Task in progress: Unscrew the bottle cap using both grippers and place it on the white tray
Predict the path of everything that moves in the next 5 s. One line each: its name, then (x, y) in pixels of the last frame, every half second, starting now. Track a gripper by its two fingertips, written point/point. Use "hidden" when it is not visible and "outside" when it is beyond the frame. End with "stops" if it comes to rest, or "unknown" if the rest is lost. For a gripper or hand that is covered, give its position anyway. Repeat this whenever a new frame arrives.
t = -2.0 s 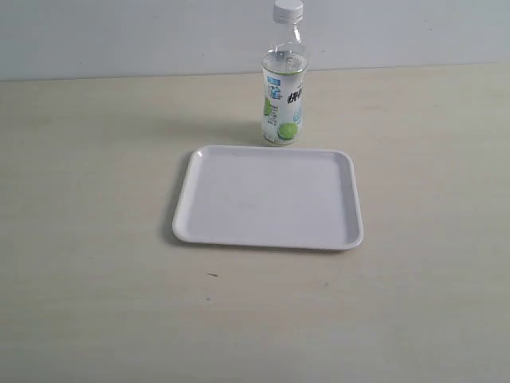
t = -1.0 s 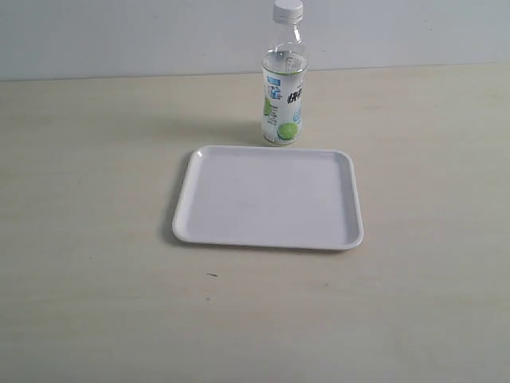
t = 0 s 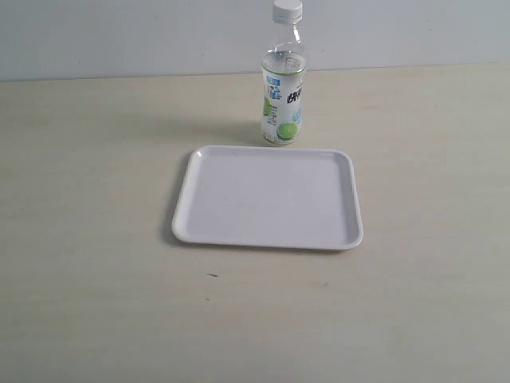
robot's left gripper: outside outside outside outside outside outside (35, 8)/(36, 9) (158, 60)/(158, 60) (241, 75)/(254, 108) (242, 78)/(267, 104) (254, 87)/(282, 109)

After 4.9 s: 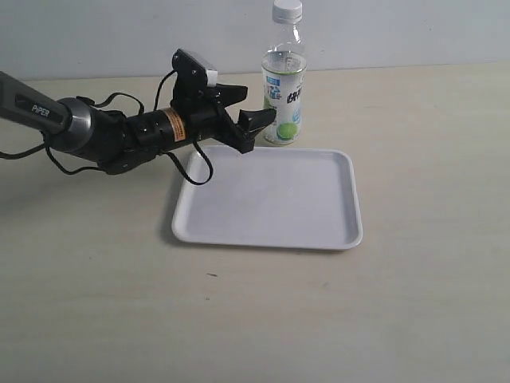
robot's left gripper: (254, 87)/(281, 110) (258, 82)/(286, 104) (267, 84)/(293, 109) (270, 87)/(296, 111) (273, 84)/(299, 108) (272, 83)/(298, 106) (272, 83)/(298, 106) (270, 85)/(300, 110) (272, 88)/(301, 116) (279, 84)/(311, 111) (283, 89)/(315, 117)

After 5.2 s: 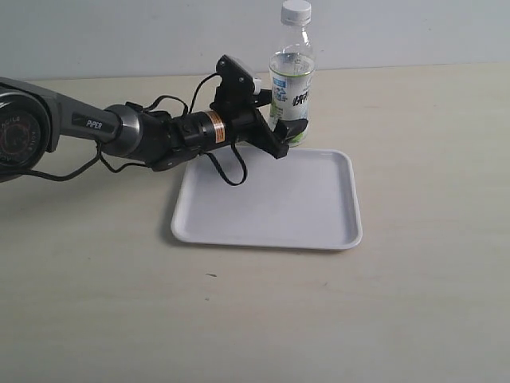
robot's left gripper: (283, 91)/(314, 118) (282, 86)/(315, 112) (291, 82)/(324, 109) (291, 90)/(323, 117) (294, 92)/(320, 113) (296, 95)/(322, 114) (295, 95)/(321, 113) (297, 96)/(322, 115) (297, 96)/(323, 115) stops

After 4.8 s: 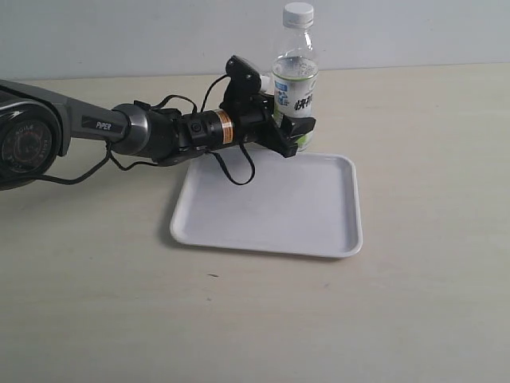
clear plastic bottle with lime label: (295, 92) (296, 93) (296, 93) (299, 93) (301, 93) (306, 94) (311, 95) stops
white bottle cap: (298, 14) (300, 15) (301, 15) (307, 17) (313, 18) (325, 22) (332, 24) stops
robot's left gripper: (300, 98)/(324, 118) (301, 99)/(325, 120) (302, 99)/(326, 121) (303, 101)/(326, 123) (301, 98)/(324, 123) (307, 99)/(328, 127) (312, 100)/(332, 129) stops
robot's right gripper: outside outside (436, 49)/(436, 49) (414, 48)/(430, 44) (332, 12)/(367, 6) (311, 30)/(347, 27) (309, 28)/(343, 26) (311, 31)/(343, 29) (315, 31)/(340, 28) (323, 42)/(330, 18) (324, 33)/(327, 12)

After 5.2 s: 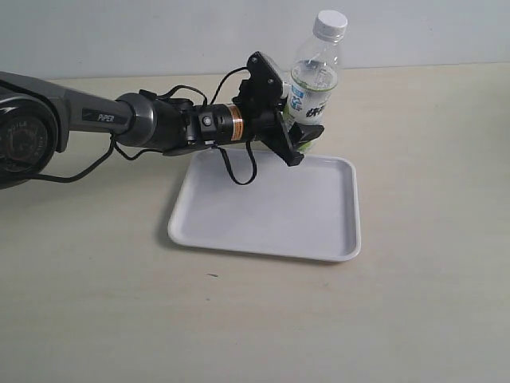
white bottle cap: (331, 23) (331, 23) (332, 23) (332, 23) (327, 23) (323, 23) stops
robot's right gripper: outside (309, 22)/(345, 14) (308, 33)/(344, 26) (311, 32)/(339, 25) (307, 37)/(328, 21) (313, 46)/(317, 17) (313, 46)/(317, 18) (301, 42)/(310, 6) (311, 12)/(359, 5) (306, 24)/(354, 17) (298, 29)/(344, 21)

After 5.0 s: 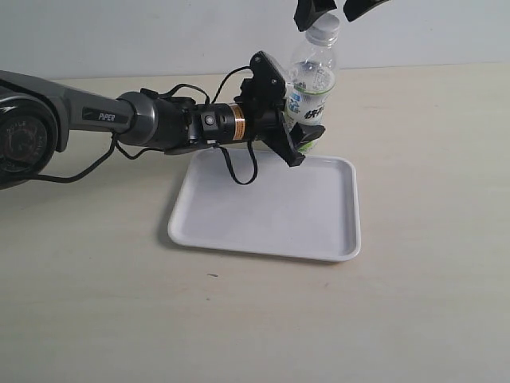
clear plastic bottle with lime label: (309, 94) (310, 94) (311, 94) (310, 94) (307, 92) (296, 88) (284, 84) (281, 82) (279, 81) (288, 81) (288, 81)
white bottle cap: (324, 26) (325, 26) (328, 25) (328, 25) hidden (356, 43) (333, 137) (319, 162) (308, 169) (312, 160) (316, 189)
robot's left gripper: (311, 100)/(331, 129) (311, 100)/(331, 129) (312, 99)/(332, 128) (311, 99)/(332, 128) (311, 98)/(332, 127) (297, 97)/(322, 118) (288, 92)/(312, 112) (288, 93)/(313, 112) (286, 91)/(313, 107) (264, 74)/(299, 99) (222, 60)/(233, 72)
robot's right gripper: (298, 29)/(344, 21) (304, 31)/(342, 24) (308, 33)/(337, 25) (315, 42)/(328, 18) outside (333, 59)/(356, 44) (321, 153)/(344, 139) (284, 194)/(304, 178) (288, 180)/(308, 163) (290, 170)/(311, 153) (296, 198)/(317, 182)

